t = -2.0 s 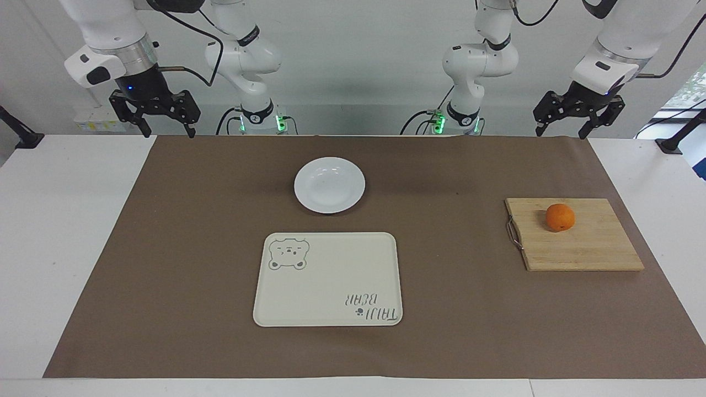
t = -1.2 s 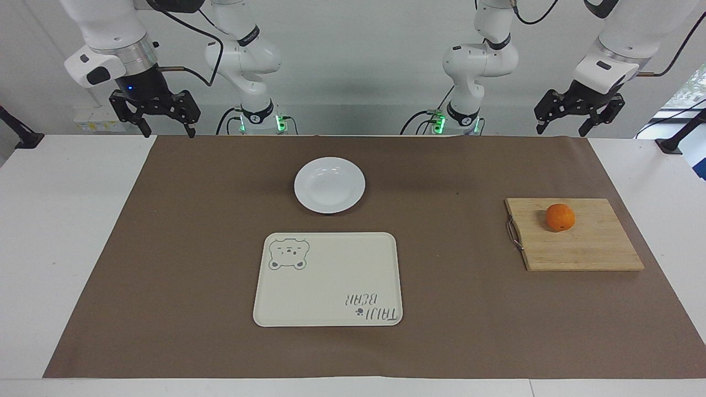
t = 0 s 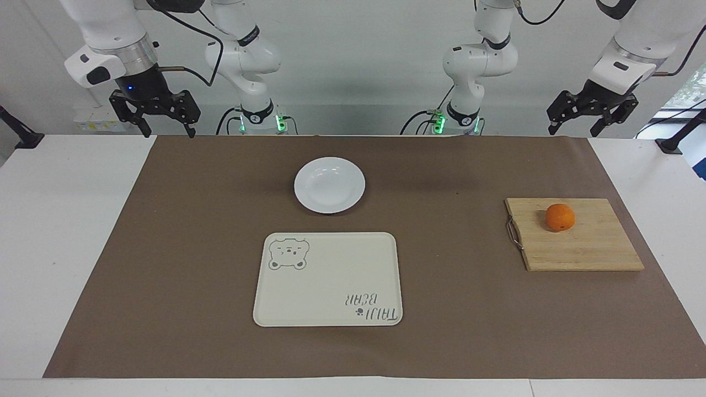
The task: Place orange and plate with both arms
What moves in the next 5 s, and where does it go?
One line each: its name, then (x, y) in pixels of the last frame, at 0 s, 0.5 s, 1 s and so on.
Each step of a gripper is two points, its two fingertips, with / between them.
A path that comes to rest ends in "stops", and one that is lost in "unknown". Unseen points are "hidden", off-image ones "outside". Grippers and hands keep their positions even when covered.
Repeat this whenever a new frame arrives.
orange: (560, 217) (560, 217) (560, 217) (560, 217) (560, 217) (561, 218) (573, 218) (590, 203) (590, 194) (531, 195) (477, 188)
robot's left gripper: (562, 137)/(601, 138) (582, 155)/(620, 156) (583, 178)/(618, 180) (565, 196)/(598, 200) (550, 210)/(580, 213) (546, 216)/(572, 219) (557, 214)/(582, 217) (573, 199)/(600, 201) (549, 191)/(577, 192) (495, 193)/(522, 192) (432, 184)/(459, 181)
robot's right gripper: (149, 134)/(191, 135) (149, 134)/(191, 135) (149, 132)/(190, 133) (155, 134)/(196, 135) (149, 125)/(191, 126) (151, 124)/(192, 125) (151, 125)/(193, 125) (154, 122)/(195, 122) (156, 122)/(197, 123) (156, 122)/(197, 122) (166, 125)/(205, 123)

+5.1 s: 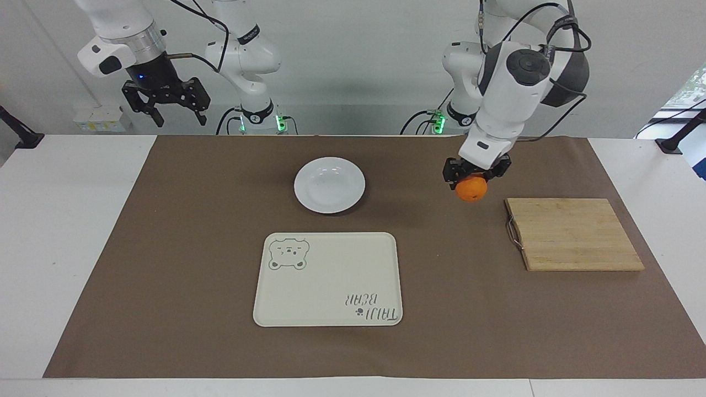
orange: (471, 187) (390, 174) (355, 170) (341, 168) (330, 174) stops
robot's left gripper: (427, 183)/(453, 179) (369, 172)/(394, 169) (334, 173)/(357, 170) (326, 171)/(349, 169) (316, 178)/(337, 176) (313, 179)/(340, 176) (341, 185)/(371, 182) (400, 214)/(431, 211) (473, 212)/(506, 211) (520, 183)/(556, 184) (537, 157)/(574, 160)
robot's right gripper: (168, 125)/(206, 123) (172, 125)/(208, 121) (173, 126)/(208, 122) (181, 128)/(214, 122) (183, 135)/(212, 123) (200, 146)/(223, 127) (223, 163)/(240, 142) (239, 166)/(254, 146) (265, 177)/(277, 158) (282, 179)/(293, 162) (291, 179)/(302, 163)

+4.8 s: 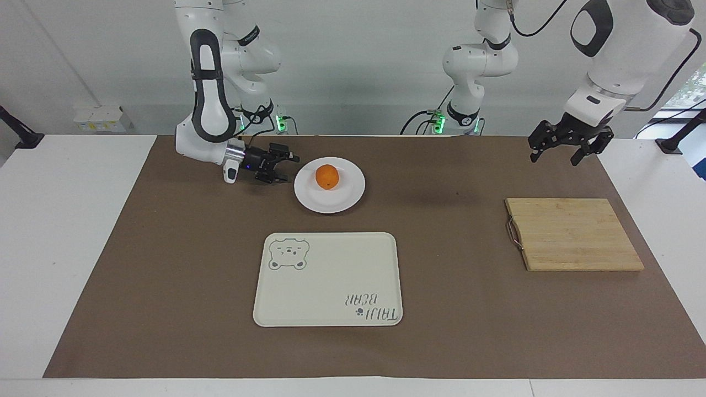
orange: (328, 176) (328, 176) (328, 176) (331, 176) (343, 169) (345, 171) (344, 181) (344, 191) (344, 215) (352, 258) (350, 276)
white plate: (330, 184) (330, 184) (330, 184) (333, 184) (337, 182) (341, 183) (343, 193) (344, 205) (343, 229) (337, 266) (332, 272)
robot's right gripper: (288, 178)/(299, 161) (294, 181)/(306, 165) (303, 184)/(316, 170) (309, 182)/(315, 177) (312, 181)/(313, 180) (318, 181)/(318, 180) (319, 189)/(319, 188) (319, 212)/(320, 212) (315, 235)/(315, 235) (309, 257)/(309, 257) (304, 258)/(305, 258)

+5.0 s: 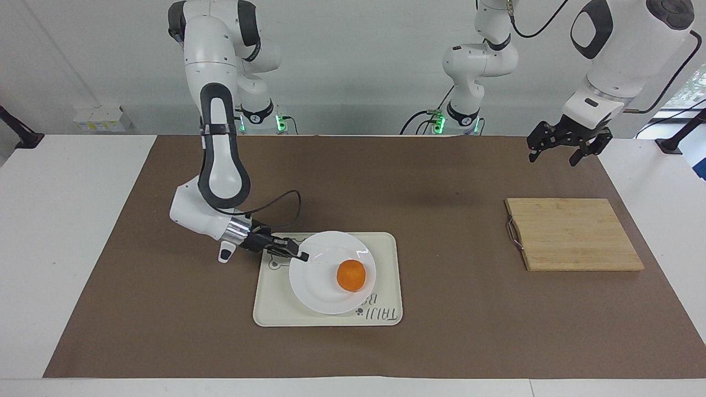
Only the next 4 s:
orange: (351, 276) (336, 283) (328, 281) stops
robot's right gripper: (304, 258)/(305, 258) (302, 256)/(308, 255) (291, 251)/(305, 248) (268, 241)/(291, 237) (231, 207)/(261, 205) (186, 175)/(221, 176) (163, 140)/(203, 141) (156, 129)/(197, 130) (151, 129)/(193, 129)

